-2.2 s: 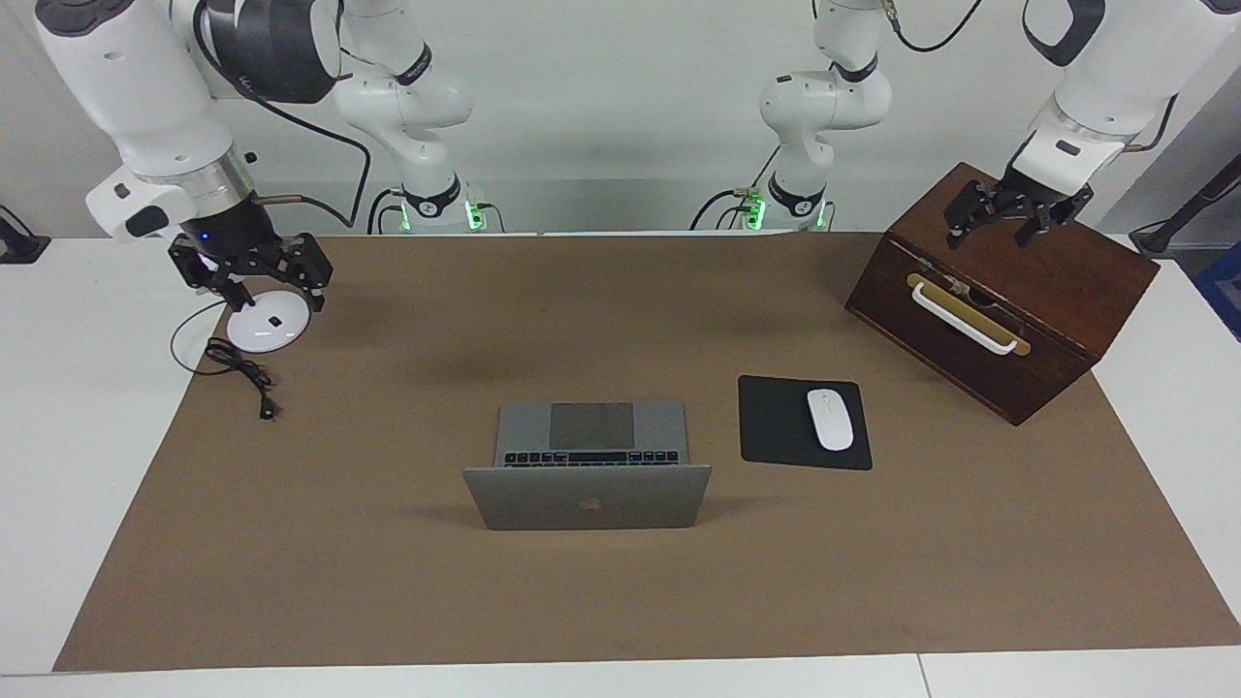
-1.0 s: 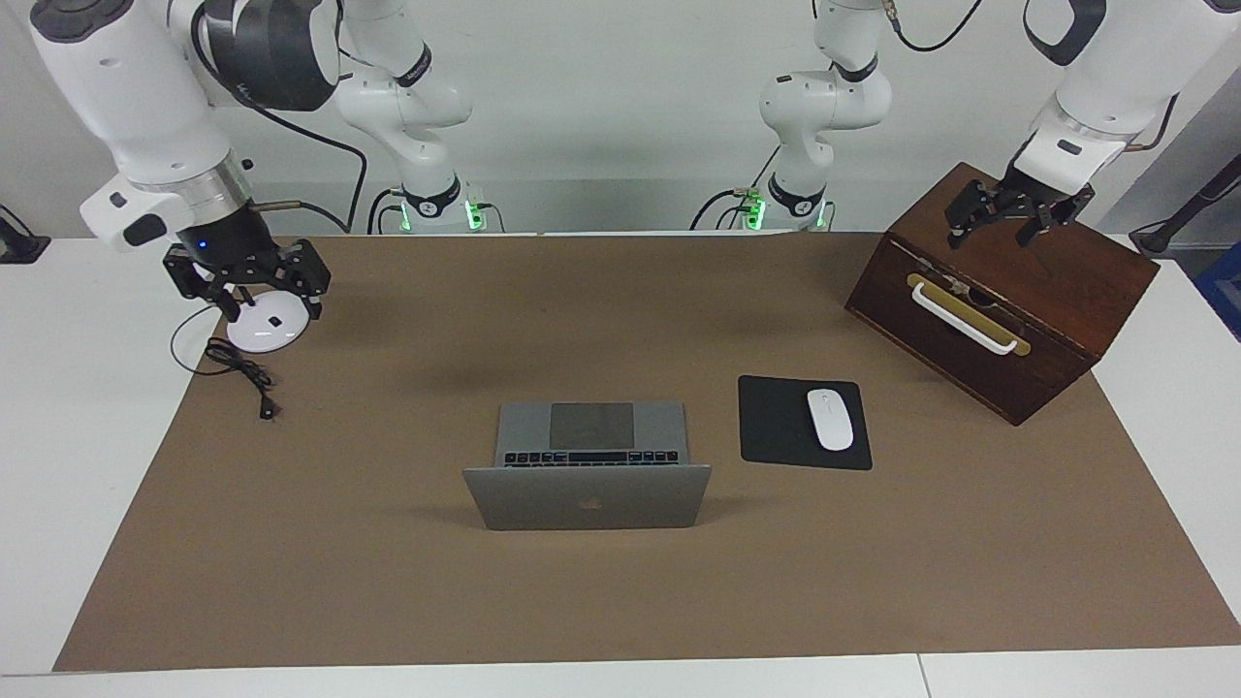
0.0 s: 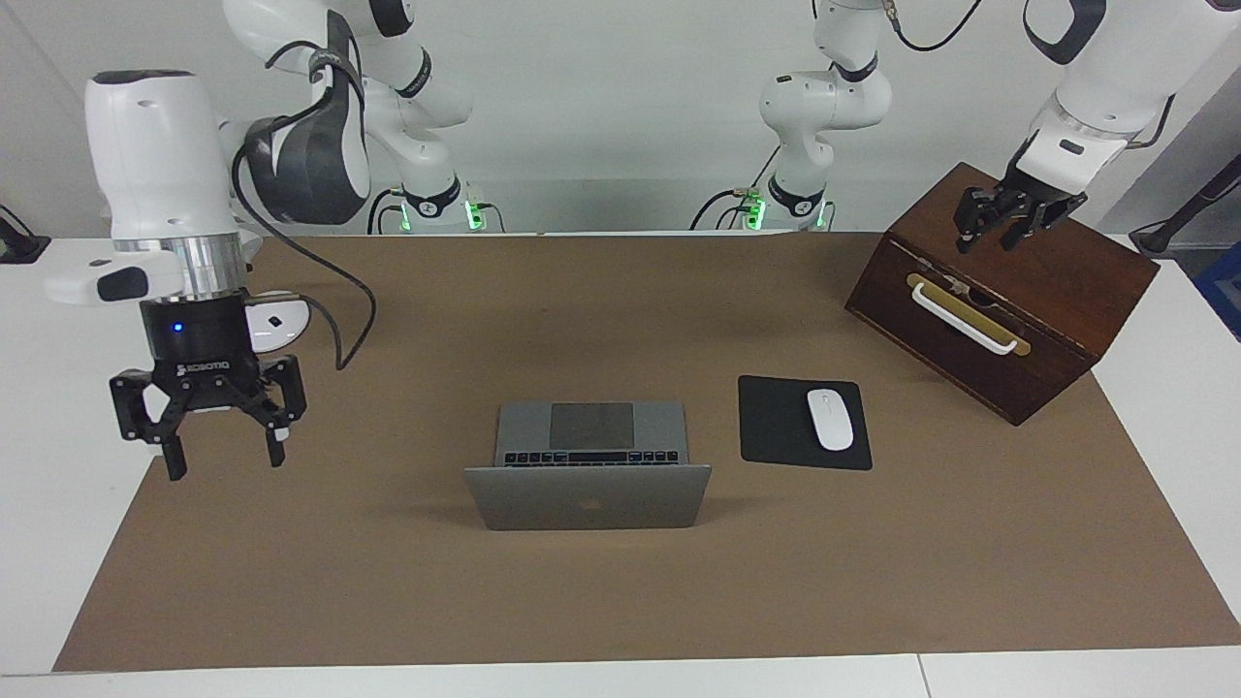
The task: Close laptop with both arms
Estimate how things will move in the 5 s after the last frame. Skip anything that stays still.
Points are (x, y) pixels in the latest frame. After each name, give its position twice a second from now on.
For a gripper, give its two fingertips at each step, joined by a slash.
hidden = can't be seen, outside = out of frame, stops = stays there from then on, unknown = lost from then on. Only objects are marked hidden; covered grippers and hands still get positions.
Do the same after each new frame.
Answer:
robot's left gripper: (964, 246)/(1009, 242) (991, 266)/(992, 266) (920, 314)/(921, 314) (804, 362)/(804, 362) (731, 385)/(732, 385) (691, 393)/(692, 393) (671, 412)/(672, 412) stops
robot's right gripper: (180, 474)/(272, 463) (250, 509)/(280, 507) (333, 516)/(333, 516) (424, 524)/(425, 523) (481, 522)/(482, 522) (501, 519)/(502, 519) (509, 531)/(510, 531) (523, 537)/(524, 537) (551, 526)/(552, 526) (563, 526)/(564, 526) (575, 526)/(576, 526)

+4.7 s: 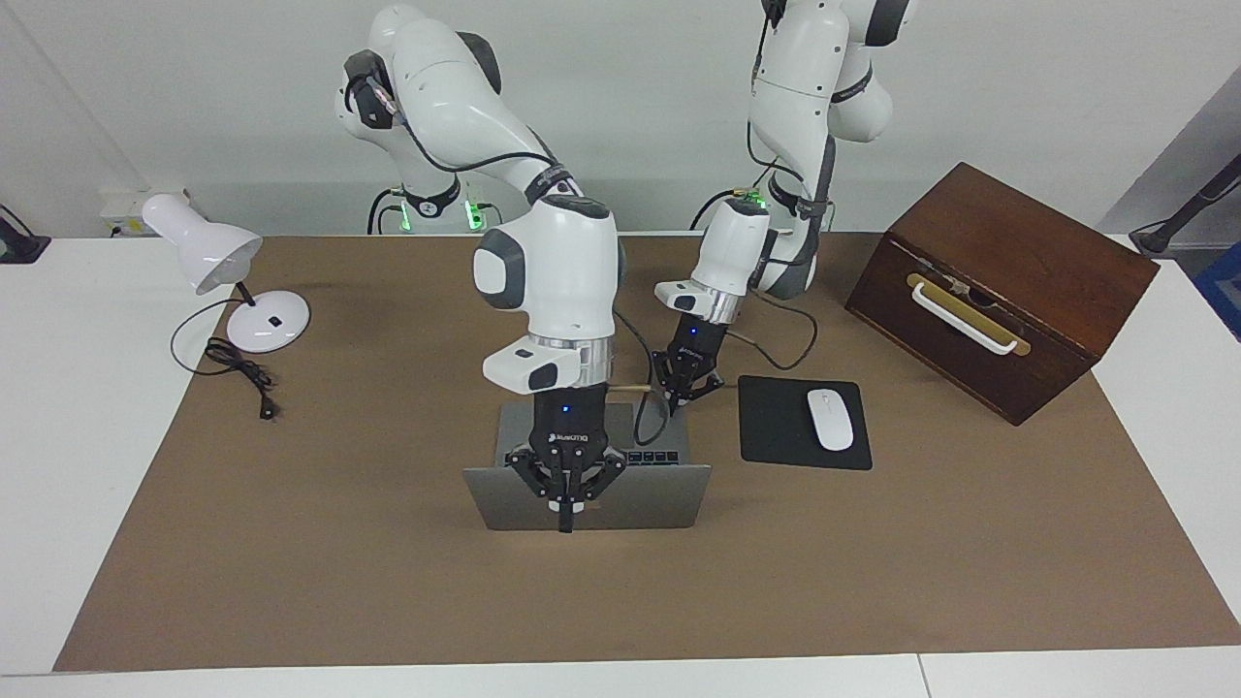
robot's right gripper: (564, 530)/(565, 530) (575, 522)/(575, 522) (591, 497)/(592, 497) (593, 467)/(594, 467) (591, 442)/(592, 442) (595, 439)/(595, 439) (590, 448)/(591, 448) (594, 452)/(594, 452) (589, 451)/(590, 451) (479, 410)/(480, 410) (321, 368)/(322, 368)

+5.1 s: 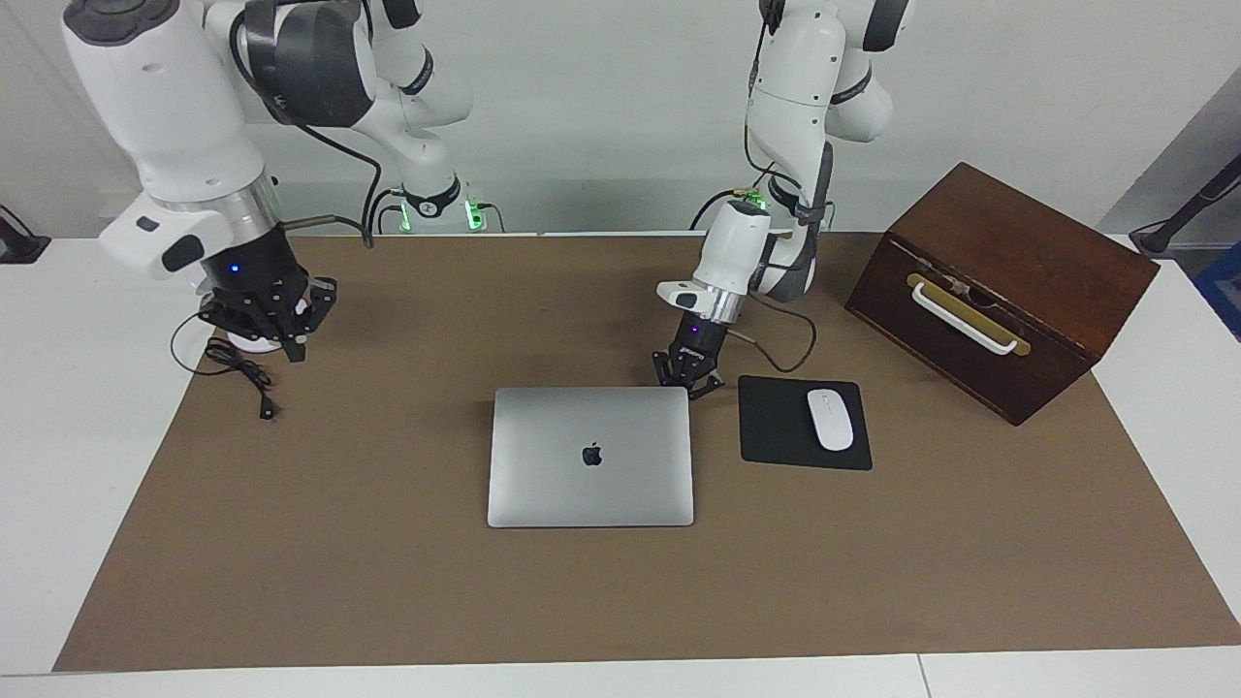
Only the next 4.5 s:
robot's left gripper: (672, 418)/(672, 419) (687, 420)/(688, 421) (722, 391)/(722, 391) (791, 362)/(791, 362) (871, 330)/(888, 334) (923, 290)/(985, 298) (948, 272)/(1013, 271) (951, 259)/(1017, 257) stops
robot's right gripper: (298, 356)/(298, 356) (263, 317)/(321, 316) (247, 305)/(322, 307) (253, 297)/(327, 298) (240, 261)/(316, 262) (230, 269)/(305, 272) (220, 270)/(296, 272) (210, 270)/(286, 272) (212, 275)/(287, 276) (215, 280)/(290, 282)

